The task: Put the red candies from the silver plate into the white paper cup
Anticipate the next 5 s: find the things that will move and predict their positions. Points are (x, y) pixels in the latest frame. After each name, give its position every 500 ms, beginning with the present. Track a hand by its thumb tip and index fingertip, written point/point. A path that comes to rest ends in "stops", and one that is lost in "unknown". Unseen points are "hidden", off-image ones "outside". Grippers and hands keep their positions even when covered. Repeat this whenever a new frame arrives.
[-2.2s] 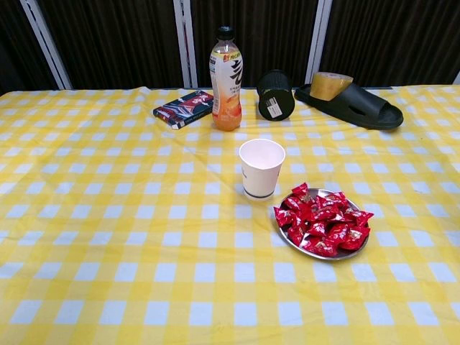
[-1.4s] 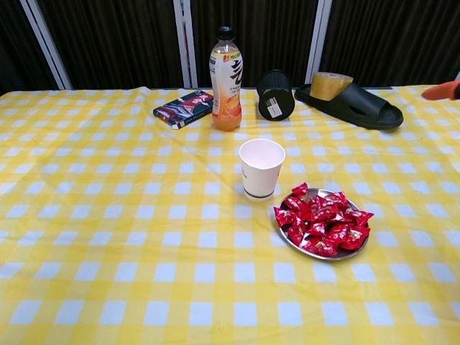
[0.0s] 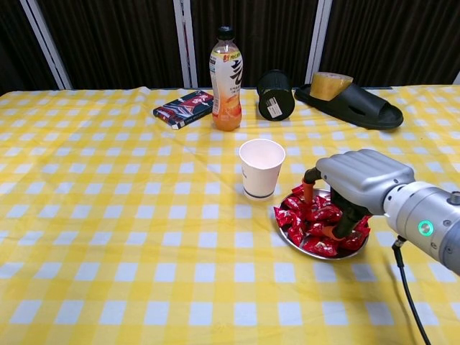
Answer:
red wrapped candy: (325, 213) (327, 213) (324, 207) (306, 174) (274, 137) hidden hidden hidden hidden hidden hidden
five-fingered robot hand: (323, 230)/(308, 203) (328, 218)/(320, 210) (325, 208)/(317, 206) (308, 173)/(301, 172) (275, 135)/(269, 135) (262, 137)/(251, 130) (285, 167)/(267, 145) (318, 207)/(296, 171) (335, 227)/(314, 194) (338, 232)/(320, 203) (335, 229)/(324, 213)

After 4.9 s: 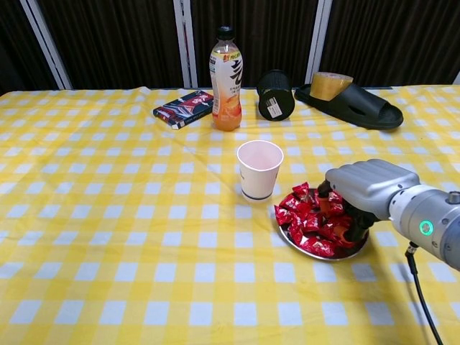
red wrapped candy: (333, 204) (331, 201) (332, 202) (340, 204) (335, 204) (331, 195) (316, 156) (283, 122) (269, 140) hidden hidden
red wrapped candy: (340, 219) (336, 213) (337, 212) (347, 213) (346, 211) (344, 209) stops
five-fingered robot hand: (336, 228)/(326, 213) (333, 235)/(317, 210) (333, 228)/(318, 200) (342, 226)/(331, 204) (335, 215)/(328, 205) (331, 206)/(325, 198) (315, 168)/(309, 160) (283, 135)/(276, 127) (269, 152)/(264, 144) (266, 155)/(256, 141) (276, 165)/(259, 140)

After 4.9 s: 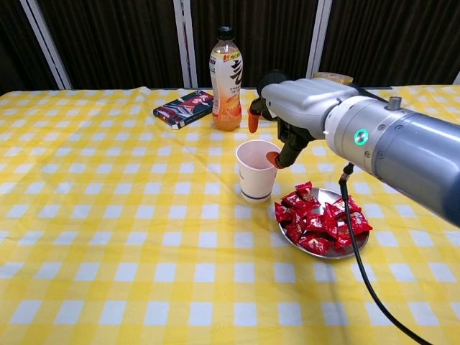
red wrapped candy: (295, 227) (295, 227) (295, 227) (294, 229) (294, 225) (290, 225) (292, 229) (297, 233) (298, 234) (292, 231) (284, 225)
red wrapped candy: (316, 244) (316, 244) (313, 244) (311, 242) (308, 235) (307, 236) (312, 241) (318, 242) (318, 243) (312, 243) (304, 241)
five-fingered robot hand: (267, 155)/(253, 132) (309, 206)/(284, 172) (317, 234)/(292, 200) (314, 235)/(297, 211) (311, 230)/(301, 217) (309, 226)/(305, 220) (311, 222)/(307, 221) (316, 220)/(300, 204) (322, 232)/(300, 200) (320, 238)/(302, 209) (313, 240)/(304, 224)

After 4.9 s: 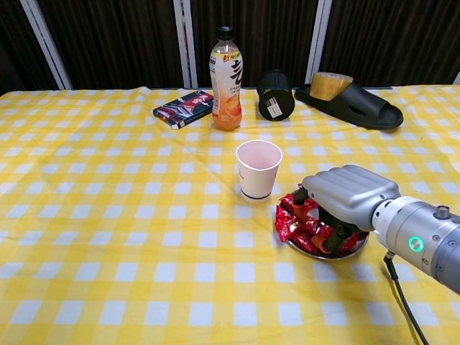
white paper cup: (258, 170) (258, 170) (258, 170) (258, 170) (258, 170) (258, 170) (258, 170) (258, 170) (268, 172) (264, 170) (255, 169)
red wrapped candy: (314, 227) (317, 228) (325, 214) (325, 189) (304, 154) (275, 141) (259, 147) hidden (277, 177) (264, 172) hidden
red wrapped candy: (285, 226) (280, 223) (274, 227) (271, 229) stops
five-fingered robot hand: (313, 239)/(303, 221) (315, 239)/(309, 227) (321, 223)/(317, 211) (318, 197)/(317, 186) (297, 162)/(297, 151) (269, 149)/(268, 139) (254, 153)/(248, 137) (274, 174)/(260, 149) (304, 204)/(287, 177) (313, 205)/(295, 174) (325, 211)/(301, 168)

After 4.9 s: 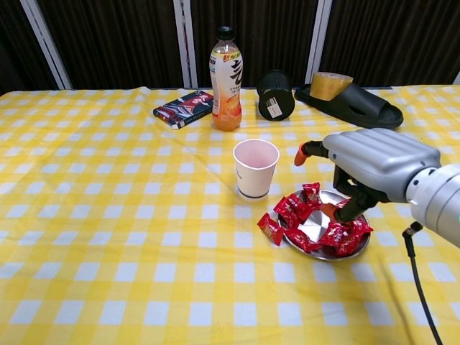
red wrapped candy: (344, 208) (344, 208) (342, 207) (345, 211) (352, 217) (353, 217) (346, 205) (324, 162) (291, 137) (269, 138) (262, 161)
red wrapped candy: (333, 235) (333, 235) (333, 235) (333, 236) (332, 235) (325, 231) (320, 228) (318, 224) stops
five-fingered robot hand: (321, 207)/(298, 165) (338, 225)/(314, 181) (349, 232)/(328, 190) (353, 233)/(339, 205) (353, 234)/(344, 215) (348, 227)/(343, 220) (339, 213)/(336, 212) (319, 170)/(315, 170) (287, 144)/(283, 144) (265, 144)/(261, 144) (255, 150)/(245, 139)

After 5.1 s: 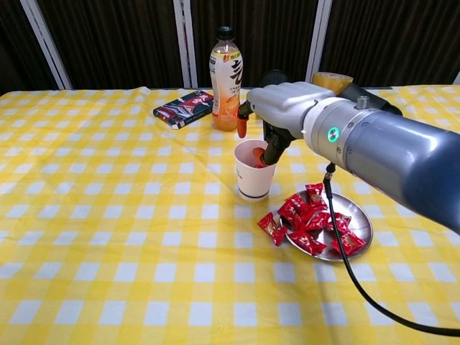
red wrapped candy: (318, 221) (318, 221) (318, 221) (318, 221) (318, 221) (318, 227) (315, 222) (310, 183) (290, 143) (269, 139) (258, 152)
red wrapped candy: (308, 242) (308, 242) (308, 242) (308, 242) (308, 242) (313, 246) stops
five-fingered robot hand: (254, 151)/(241, 137) (299, 170)/(279, 144) (337, 219)/(312, 181) (341, 235)/(317, 194) (334, 239)/(318, 207) (329, 231)/(322, 218) (325, 219)/(321, 214) (321, 181)/(318, 176) (301, 141)/(298, 137) (279, 136)/(277, 132) (274, 140)/(268, 136)

